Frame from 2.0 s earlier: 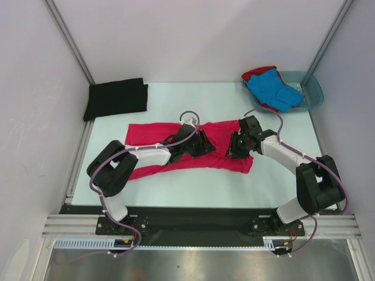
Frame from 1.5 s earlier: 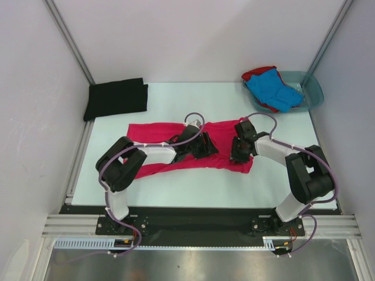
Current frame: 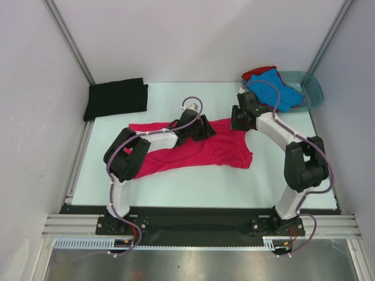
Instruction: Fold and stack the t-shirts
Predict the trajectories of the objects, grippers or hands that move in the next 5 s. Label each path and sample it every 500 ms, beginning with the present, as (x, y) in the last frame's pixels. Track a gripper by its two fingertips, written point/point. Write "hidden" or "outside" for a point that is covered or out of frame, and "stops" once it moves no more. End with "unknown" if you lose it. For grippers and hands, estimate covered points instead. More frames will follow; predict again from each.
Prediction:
robot's left gripper: (207, 136)/(215, 133) (203, 134)/(212, 130) (192, 127)/(203, 125) (151, 147)/(170, 142) (140, 152)/(159, 147) (136, 161)/(155, 154) (129, 179)/(146, 168) (129, 188)/(144, 174) (129, 184)/(140, 172) (131, 179)/(138, 172) (137, 176)/(137, 175)
robot's right gripper: (230, 128)/(236, 129) (228, 138)/(233, 139) (230, 149)/(235, 150) (222, 149)/(228, 150) (221, 143)/(226, 144) (214, 144)/(219, 145) (194, 153)/(199, 152) (190, 154)/(195, 153) (191, 154)/(196, 153) (192, 154)/(197, 153) (194, 153)/(199, 153)

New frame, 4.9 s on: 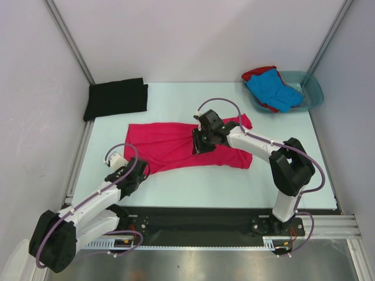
robot's left gripper: (136, 176)/(137, 175) (138, 176)/(138, 176) (137, 175)/(137, 175) (135, 169)/(135, 169) (132, 159)/(133, 158) (127, 165)/(142, 152) (130, 175)/(143, 161) (132, 180)/(142, 164) (132, 182)/(140, 168) (136, 176)/(136, 176) (135, 170)/(135, 170)
robot's right gripper: (193, 154)/(198, 153) (194, 153)/(199, 153) (196, 152)/(201, 151) (198, 151)/(203, 150) (202, 150)/(207, 149) stops

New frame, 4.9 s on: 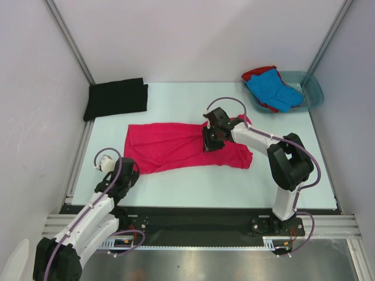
robot's left gripper: (135, 172)/(135, 172) (136, 158)/(136, 158) (132, 153)/(133, 152) (133, 148)/(133, 147) (127, 142)/(131, 139) (143, 129)/(152, 124) (148, 132)/(157, 128) (142, 138)/(151, 135) (140, 154)/(149, 150) (149, 165)/(158, 162) (172, 186)/(182, 184)
robot's right gripper: (204, 151)/(209, 151) (206, 150)/(210, 149) (209, 148)/(213, 148) (217, 156)/(221, 156) (222, 155)/(227, 155) (221, 142)/(226, 142) (222, 144)/(226, 145) (229, 140)/(234, 141) (225, 128)/(229, 129) (210, 117)/(215, 118) (199, 113)/(205, 114)

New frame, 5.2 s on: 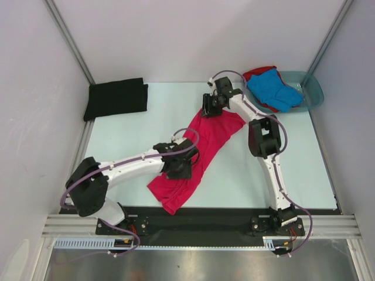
robot's left gripper: (176, 177)/(187, 177) (169, 148)/(184, 148) (168, 155)/(187, 158) (175, 164)/(193, 170) (179, 167)/(197, 171) (208, 175)/(226, 178) (189, 162)/(208, 162) (166, 129)/(183, 124) (165, 118)/(177, 111) (168, 111)/(178, 104) (177, 108)/(179, 106)
robot's right gripper: (201, 116)/(207, 117) (217, 99)/(225, 99) (218, 127)/(226, 127) (217, 128)/(225, 127) (207, 120)/(215, 119) (195, 119)/(205, 116) (203, 119)/(213, 117) (220, 104)/(229, 105) (218, 111)/(226, 114) (215, 109)/(222, 113) (213, 109)/(216, 111)

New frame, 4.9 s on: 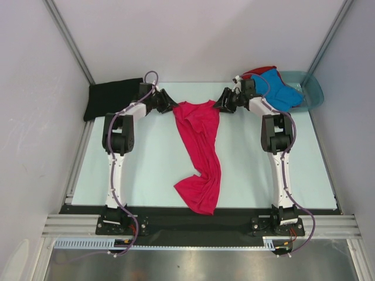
crimson pink t-shirt: (200, 155) (200, 155) (199, 153) (199, 140) stops
robot's left gripper: (175, 108)/(179, 106) (181, 99)/(181, 99) (181, 91)/(181, 91) (177, 78)/(177, 78) (173, 83)/(173, 83) (168, 82)/(175, 78) (167, 93)/(176, 87) (171, 112)/(186, 109) (167, 166)/(182, 163) (171, 183)/(184, 179) (174, 186)/(186, 183)
robot's right gripper: (213, 108)/(218, 111) (214, 111)/(214, 111) (217, 108)/(217, 108) (222, 89)/(222, 89) (225, 96)/(225, 96) (226, 93)/(226, 93) (228, 94)/(232, 95) (236, 95)/(242, 96) (232, 150)/(238, 152) (226, 177)/(231, 180) (226, 190)/(231, 192)

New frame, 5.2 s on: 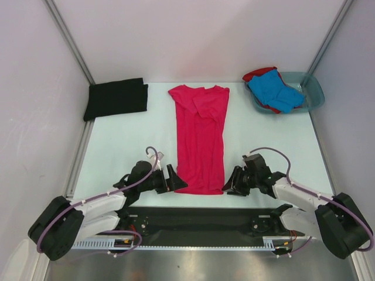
crimson pink t-shirt: (200, 139) (200, 139) (200, 139) (200, 139) (201, 140) (203, 143) stops
robot's left gripper: (175, 188)/(187, 185) (177, 189)/(189, 186) (178, 188)/(188, 186) (182, 189)/(183, 189) (182, 191)/(182, 191) (179, 195)/(179, 195) (171, 198)/(175, 197) (171, 189)/(182, 187) (188, 181)/(198, 179) (192, 185)/(197, 185) (188, 190)/(191, 189)
robot's right gripper: (222, 189)/(227, 192) (221, 186)/(226, 189) (222, 185)/(227, 188) (219, 184)/(223, 187) (229, 188)/(229, 188) (237, 193)/(237, 193) (238, 193)/(238, 193) (238, 179)/(247, 182) (235, 177)/(245, 181) (231, 180)/(236, 181) (225, 185)/(227, 186)

